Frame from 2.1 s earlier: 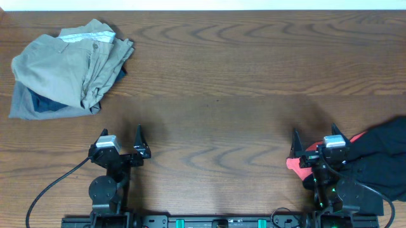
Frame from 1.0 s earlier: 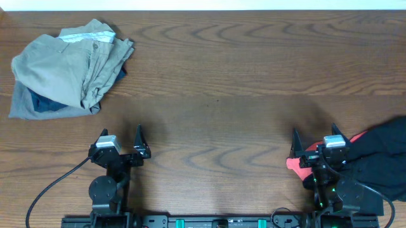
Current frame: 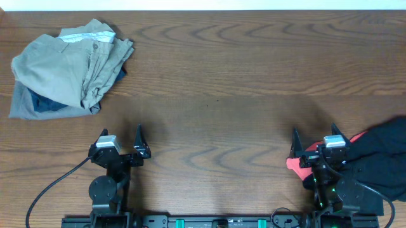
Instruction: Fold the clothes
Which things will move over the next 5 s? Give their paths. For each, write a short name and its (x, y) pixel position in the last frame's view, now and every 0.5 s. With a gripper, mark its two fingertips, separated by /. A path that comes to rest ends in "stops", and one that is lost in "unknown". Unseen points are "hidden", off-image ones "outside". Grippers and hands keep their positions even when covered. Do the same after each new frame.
black shirt with white logo: (370, 168) (370, 168) (370, 168) (370, 168) (370, 168) (370, 168) (370, 168) (370, 168) (370, 168) (326, 138) (281, 107)
robot's left gripper: (107, 131)/(139, 127) (108, 131)/(139, 127) (113, 129)/(144, 125) (107, 119)/(140, 114) stops
robot's right gripper: (295, 129)/(330, 124) (295, 128)/(329, 125) (294, 130)/(325, 129) (303, 117)/(336, 120) (374, 120)/(399, 141) outside outside outside outside outside (378, 26)/(378, 26)

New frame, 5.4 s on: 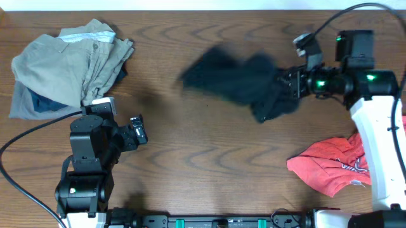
black shirt with white logo: (245, 82) (236, 137) (235, 148) (235, 148) (243, 144) (254, 138) (264, 133) (266, 132) (263, 127) (254, 114) (250, 108)
robot's left gripper: (107, 122)/(141, 117) (106, 116)/(140, 111) (117, 117)/(148, 110) (149, 135)/(171, 128) (166, 152)/(188, 151) (169, 156)/(184, 155) (179, 151)/(199, 152) (178, 149)/(193, 151) (174, 132)/(175, 132) (125, 65)/(155, 60) (176, 116)/(203, 116)
robot's right gripper: (277, 77)/(277, 77) (307, 81)/(327, 80) (263, 98)/(283, 88) (221, 107)/(234, 95) (229, 107)/(229, 107) (315, 68)/(315, 68) (366, 95)/(366, 95) (365, 98)/(365, 98) (363, 93)/(363, 93) (348, 82)/(351, 83) (346, 88)/(349, 90)

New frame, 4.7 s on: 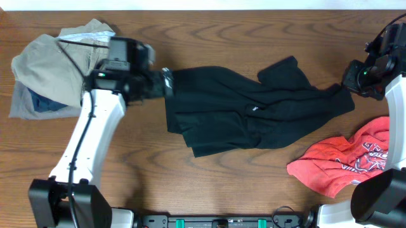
black shirt with white logo: (250, 108) (250, 108) (250, 108) (250, 108) (250, 108) (250, 108) (250, 108) (245, 105) (230, 100) (213, 100) (204, 97)
robot's left gripper: (148, 88)/(176, 85) (195, 122)/(222, 126) (235, 127)/(259, 135) (248, 127)/(270, 136) (261, 127)/(261, 127) (244, 102)/(249, 104) (249, 121)/(269, 127) (259, 118)/(260, 119) (199, 59)/(199, 59) (162, 51)/(163, 51) (148, 45)/(149, 45)
robot's right gripper: (347, 83)/(349, 84) (347, 89)/(349, 91) (347, 93)/(350, 95) (347, 94)/(350, 95) (347, 95)/(350, 96) (347, 95)/(350, 96) (347, 96)/(350, 97) (347, 96)/(350, 97) (335, 93)/(340, 95) (277, 108)/(284, 107) (206, 132)/(218, 124)

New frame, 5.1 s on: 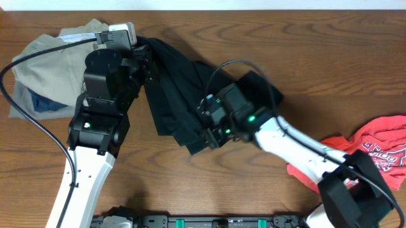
black shirt with white logo: (202, 96) (205, 97) (207, 97) (226, 56) (240, 95) (260, 96) (276, 99) (276, 99) (276, 99) (276, 99) (266, 99)
robot's left gripper: (147, 45)/(147, 45) (144, 44)/(144, 44) (139, 42)/(140, 42) (136, 39)/(137, 39) (164, 106)/(165, 106) (177, 143)/(187, 141) (176, 118)/(190, 115) (209, 122)/(227, 124) (217, 123)/(220, 123) (223, 123)/(228, 124) (185, 104)/(186, 104)
robot's right gripper: (199, 139)/(211, 130) (193, 142)/(209, 134) (230, 121)/(230, 121) (314, 44)/(314, 44) (324, 94)/(324, 94) (357, 78)/(359, 78) (358, 87)/(367, 88) (351, 88)/(363, 89) (349, 89)/(360, 90) stops

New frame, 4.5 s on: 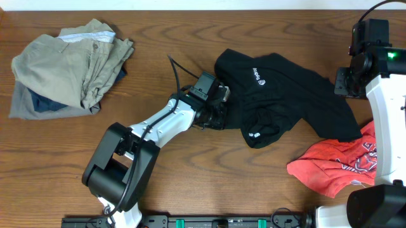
black shirt with white logo: (276, 99) (266, 99) (259, 100) (257, 100) (255, 100) (247, 100) (241, 100) (242, 99) (241, 99) (239, 97) (236, 94)
robot's left gripper: (223, 123)/(228, 124) (185, 104)/(186, 104) (145, 94)/(167, 91) (189, 109)/(208, 116) (203, 114)/(204, 115) (160, 102)/(161, 102) (151, 114)/(152, 114) (151, 116)/(152, 116) (151, 116)/(152, 116) (152, 111)/(153, 111) (151, 109)/(151, 109)
robot's right gripper: (348, 89)/(360, 90) (348, 90)/(360, 91) (347, 90)/(359, 91) (346, 90)/(358, 91) (346, 90)/(358, 91) (330, 96)/(342, 98) (292, 124)/(304, 126) (286, 128)/(290, 129) (282, 124)/(282, 124) (312, 81)/(330, 88) (306, 104)/(322, 111)

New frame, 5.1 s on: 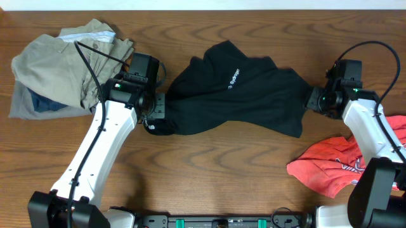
black shirt with white logo: (235, 94) (234, 93) (233, 92) (232, 91) (244, 80) (249, 66) (240, 84) (232, 97) (230, 98) (230, 98) (228, 94)
robot's left gripper: (150, 109)/(151, 109) (150, 109)/(151, 109) (150, 109)/(151, 109) (144, 97)/(145, 97) (126, 61)/(127, 61) (114, 38)/(115, 38) (133, 57)/(134, 57) (150, 61)/(151, 61) stops
robot's right gripper: (307, 100)/(323, 106) (303, 102)/(316, 109) (305, 108)/(305, 108) (309, 93)/(309, 93) (366, 41)/(366, 41) (379, 31)/(379, 31) (353, 58)/(353, 58) (313, 59)/(330, 64) (288, 76)/(304, 79) (277, 94)/(289, 95) (274, 68)/(286, 72)

